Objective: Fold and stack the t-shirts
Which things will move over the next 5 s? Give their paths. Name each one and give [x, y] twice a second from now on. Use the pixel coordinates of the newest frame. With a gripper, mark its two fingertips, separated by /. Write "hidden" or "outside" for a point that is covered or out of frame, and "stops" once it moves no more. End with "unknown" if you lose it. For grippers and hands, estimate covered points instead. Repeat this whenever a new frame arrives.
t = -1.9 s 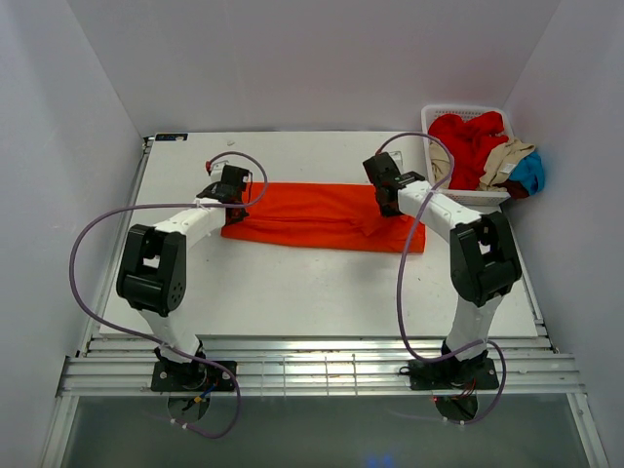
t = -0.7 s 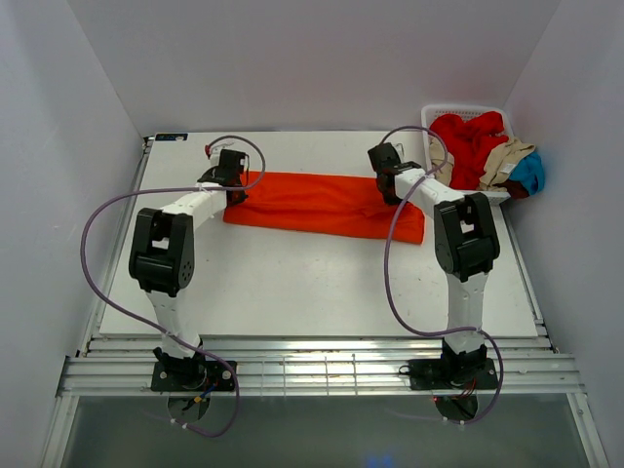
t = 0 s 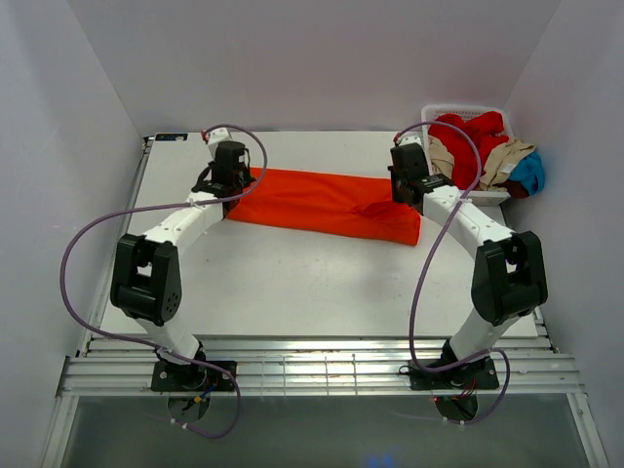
orange t-shirt: [324, 203] [322, 203] [322, 203] [323, 206] [323, 219] [326, 245] [331, 271] [329, 272] [324, 266] [328, 258] [335, 251]
robot's left gripper: [243, 174]/[243, 174] [307, 215]/[307, 215] [307, 217]/[307, 217] [309, 221]/[309, 221] [313, 236]/[313, 236] [331, 278]/[331, 278] [331, 277]/[331, 277] [307, 286]/[307, 286] [301, 294]/[301, 294] [336, 287]/[336, 287] [360, 277]/[360, 277]
robot's right gripper: [404, 193]/[405, 193] [373, 211]/[373, 211] [365, 215]/[365, 215] [361, 202]/[361, 202] [376, 187]/[376, 187] [394, 224]/[394, 224] [393, 241]/[393, 241] [389, 237]/[389, 237] [376, 218]/[376, 218] [350, 190]/[350, 190] [339, 180]/[339, 180]

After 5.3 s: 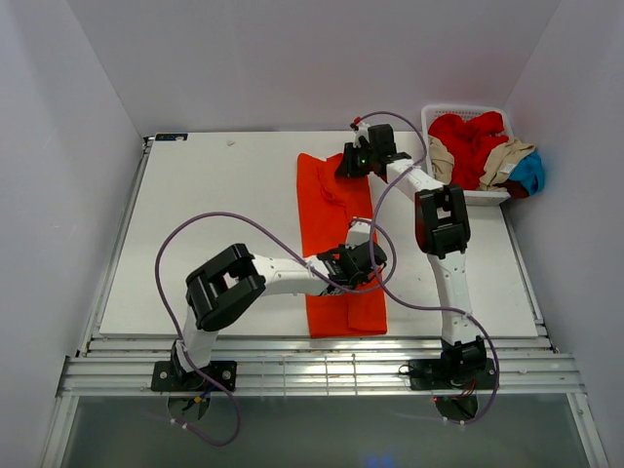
robot's left gripper: [359, 266]/[359, 266] [327, 194]/[342, 194] [306, 288]/[319, 291] [306, 325]/[320, 327] [304, 335]/[322, 338] [301, 341]/[316, 343] [298, 331]/[316, 334] [297, 332]/[312, 334] [293, 326]/[310, 327] [286, 325]/[305, 326] [287, 321]/[306, 321]
robot's right gripper: [335, 173]/[338, 173] [374, 139]/[385, 136] [390, 268]/[401, 267] [379, 314]/[390, 312] [380, 322]/[392, 321] [378, 322]/[390, 321] [374, 322]/[385, 321] [368, 321]/[378, 320] [364, 320]/[374, 319] stops

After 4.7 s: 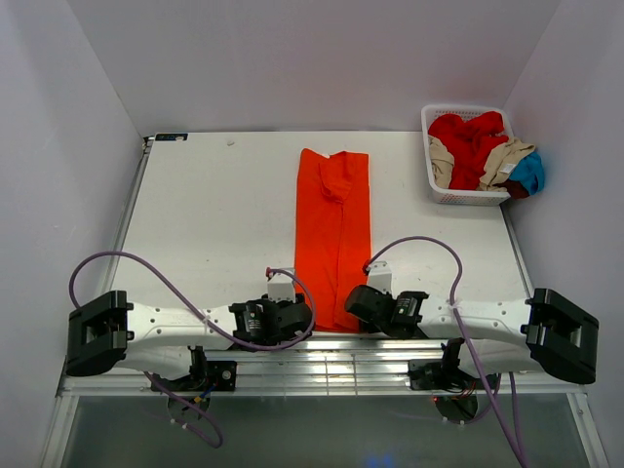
orange t-shirt: [332, 243] [332, 242] [331, 242] [331, 242] [331, 243] [334, 243] [335, 218] [336, 199] [336, 190] [337, 181] [337, 176]
robot's left gripper: [287, 322]/[306, 323] [286, 322]/[305, 322] [278, 318]/[296, 316] [282, 318]/[296, 316] [294, 318]/[294, 318] [300, 309]/[300, 309] [302, 273]/[302, 273] [314, 233]/[314, 233] [307, 206]/[307, 206] [312, 192]/[312, 192] [306, 176]/[317, 174]
robot's right gripper: [361, 319]/[371, 318] [358, 319]/[368, 317] [356, 318]/[366, 317] [354, 317]/[363, 316] [356, 318]/[356, 318] [359, 317]/[359, 317] [367, 277]/[367, 277] [358, 236]/[358, 236] [359, 205]/[359, 205] [360, 191]/[360, 191] [361, 178]/[369, 178]

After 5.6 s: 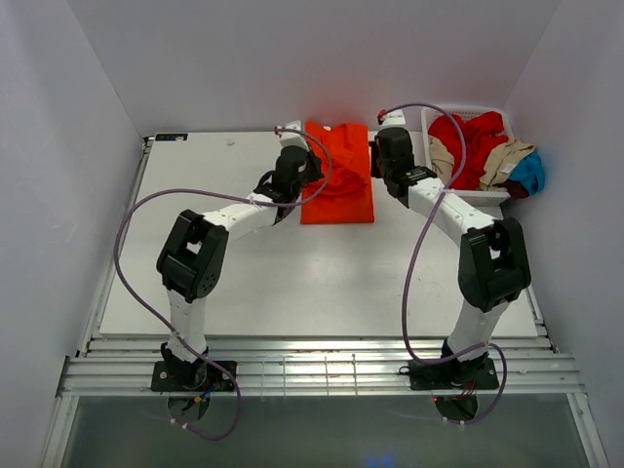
orange t-shirt: [337, 175] [336, 179] [336, 183] [337, 199] [340, 220] [342, 242] [343, 249] stops
robot's left gripper: [320, 161]/[320, 161] [343, 205]/[343, 205] [339, 218]/[339, 218] [339, 243]/[339, 243] [342, 283]/[342, 283] [337, 293]/[346, 295] [290, 293]/[317, 296] [281, 303]/[307, 306] [287, 303]/[310, 305] [292, 302]/[311, 303] [304, 304]/[313, 304]
robot's right gripper: [379, 161]/[379, 161] [356, 195]/[356, 195] [342, 205]/[342, 205] [337, 213]/[337, 213] [341, 211]/[341, 211] [343, 234]/[359, 231] [360, 301]/[377, 298] [371, 306]/[390, 305] [375, 306]/[385, 306] stops

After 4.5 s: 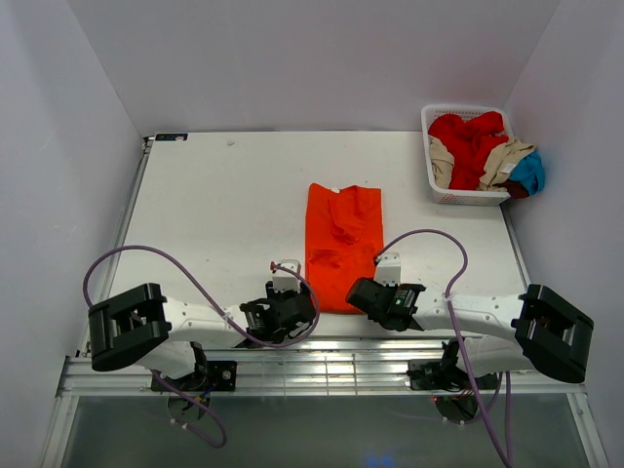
orange t-shirt: [344, 251] [344, 251] [344, 251] [333, 247] [327, 250] [329, 260] [327, 247] [328, 240] [330, 234] [331, 235] [333, 218]
robot's left gripper: [292, 302]/[312, 303] [303, 304]/[312, 304] [313, 305]/[313, 305] [305, 306]/[305, 306] [305, 288]/[305, 288] [298, 301]/[298, 301] [294, 276]/[294, 276] [301, 263]/[301, 263] [294, 237]/[294, 237] [303, 228]/[303, 228] [306, 197]/[306, 197]
robot's right gripper: [376, 306]/[383, 306] [376, 306]/[383, 306] [378, 305]/[380, 305] [378, 300]/[378, 300] [365, 271]/[365, 271] [365, 295]/[365, 295] [366, 270]/[366, 270] [367, 247]/[367, 247] [360, 225]/[360, 225] [359, 223]/[359, 223] [362, 204]/[362, 204]

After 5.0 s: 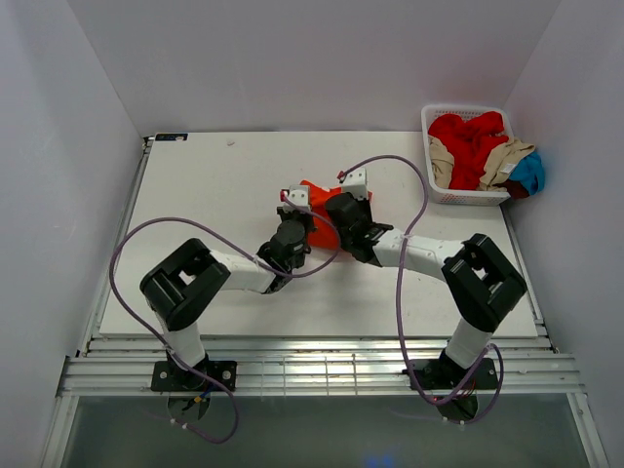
orange t-shirt: [333, 218] [335, 209] [335, 201] [337, 202] [335, 204] [334, 210] [334, 212] [335, 213] [337, 215] [343, 219] [346, 222]
robot's left gripper: [305, 199]/[305, 199] [312, 190]/[312, 190] [298, 162]/[327, 163] [306, 183]/[306, 183] [288, 194]/[313, 194] [274, 200]/[297, 197] [288, 215]/[305, 209] [301, 222]/[317, 215] [312, 221]/[328, 215] [323, 221]/[331, 219] [325, 221]/[325, 221]
robot's right gripper: [363, 205]/[363, 205] [363, 196]/[363, 196] [362, 174]/[387, 174] [347, 181]/[347, 181] [331, 211]/[331, 211] [333, 221]/[333, 221] [334, 222]/[334, 222] [333, 223]/[333, 223] [332, 226]/[332, 226] [333, 229]/[333, 229] [334, 232]/[339, 231]

